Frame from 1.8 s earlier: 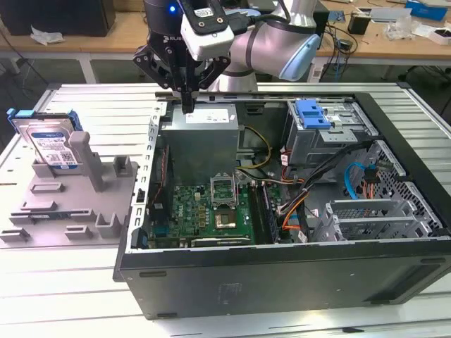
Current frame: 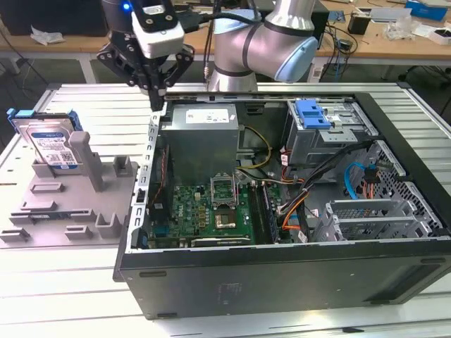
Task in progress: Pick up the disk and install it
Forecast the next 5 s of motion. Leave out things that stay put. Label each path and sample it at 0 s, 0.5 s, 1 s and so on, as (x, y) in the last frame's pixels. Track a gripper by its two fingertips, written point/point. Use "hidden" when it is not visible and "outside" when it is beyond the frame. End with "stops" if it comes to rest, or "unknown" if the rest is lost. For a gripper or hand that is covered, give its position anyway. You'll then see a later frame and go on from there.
gripper: (155, 110)/(154, 110) (146, 109)/(146, 109) (138, 108)/(138, 108) (129, 108)/(128, 108) (120, 107)/(120, 107) (110, 105)/(110, 105) (102, 104)/(102, 104) (96, 102)/(95, 102) (89, 101)/(89, 101) (83, 100)/(83, 100) (74, 99)/(73, 99)

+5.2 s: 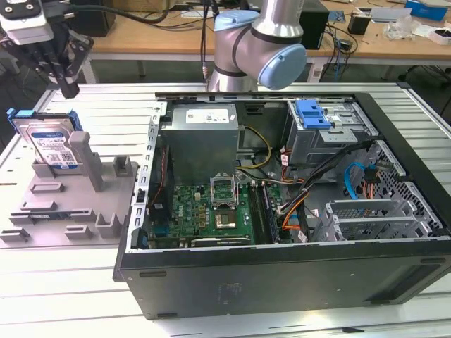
gripper: (69, 98)/(68, 98) (60, 97)/(60, 97) (52, 96)/(52, 96) (45, 95)/(45, 95) (41, 95)/(41, 94) (37, 94)/(36, 94) (32, 93)/(31, 93) (28, 91)/(28, 91) stops

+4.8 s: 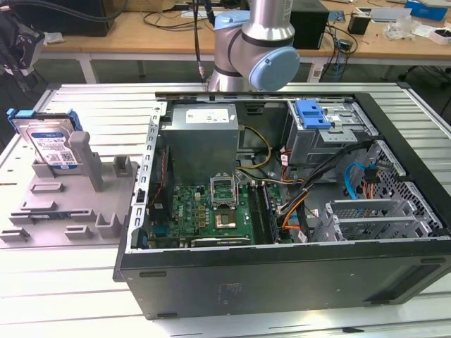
gripper: (28, 91)/(28, 91) (28, 91)/(28, 91) (27, 91)/(26, 91) (32, 91)/(17, 91) (33, 90)/(13, 91) (32, 90)/(11, 92) (32, 90)/(11, 93) (31, 90)/(10, 94) stops

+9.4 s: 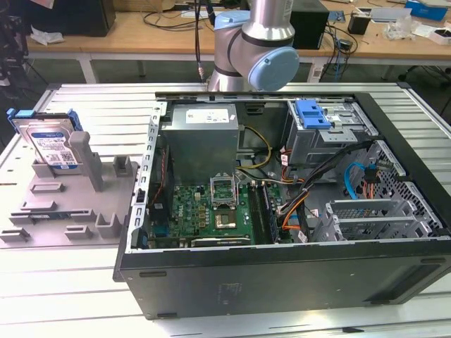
gripper: (22, 91)/(13, 101) (21, 91)/(12, 101) (22, 91)/(13, 101) (23, 92)/(14, 102) (24, 92)/(15, 102) (23, 93)/(14, 103) (23, 94)/(14, 104) (23, 96)/(16, 106) (24, 97)/(17, 107) stops

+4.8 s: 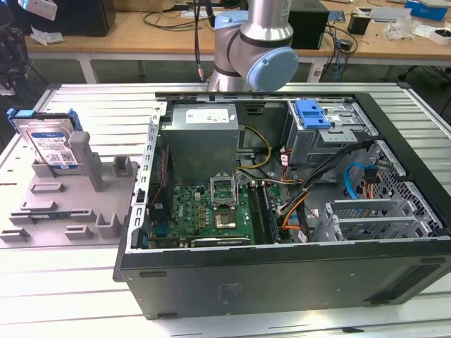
gripper: (24, 100)/(17, 110) (25, 102)/(18, 112) (25, 104)/(18, 114) (26, 105)/(19, 116) (27, 107)/(20, 117) (27, 108)/(21, 118) (28, 109)/(21, 119) (28, 109)/(21, 120) (29, 109)/(21, 122) stops

